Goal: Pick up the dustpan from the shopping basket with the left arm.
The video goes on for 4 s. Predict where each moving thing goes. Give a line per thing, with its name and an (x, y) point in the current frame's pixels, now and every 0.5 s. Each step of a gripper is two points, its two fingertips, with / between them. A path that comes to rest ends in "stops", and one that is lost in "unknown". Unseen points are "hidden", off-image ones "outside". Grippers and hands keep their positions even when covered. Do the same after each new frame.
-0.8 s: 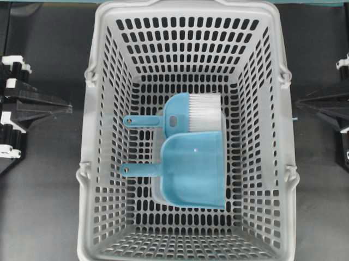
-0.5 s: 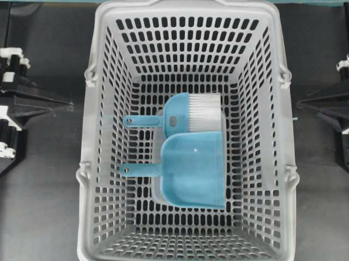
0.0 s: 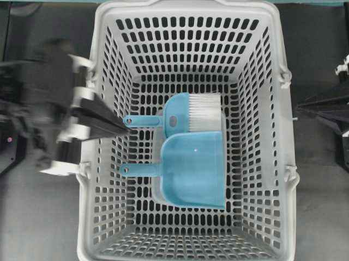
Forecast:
blue dustpan: (184, 170) (184, 170) (184, 170) (184, 170) (190, 164) (198, 154) (195, 136) (191, 137) (191, 138)
robot's left gripper: (127, 129)/(126, 134) (152, 148)/(152, 152) (152, 141)/(147, 182) (152, 149)/(147, 188) (152, 160)/(150, 175) (162, 144)/(161, 162) (156, 129)/(154, 148) stops
robot's right gripper: (309, 112)/(308, 103) (309, 116)/(308, 107) (308, 117)/(307, 108) (307, 118)/(306, 110) (306, 119)/(305, 111) (305, 120)/(305, 112) (310, 119)/(309, 111) (314, 118)/(313, 110) (315, 118)/(314, 111)

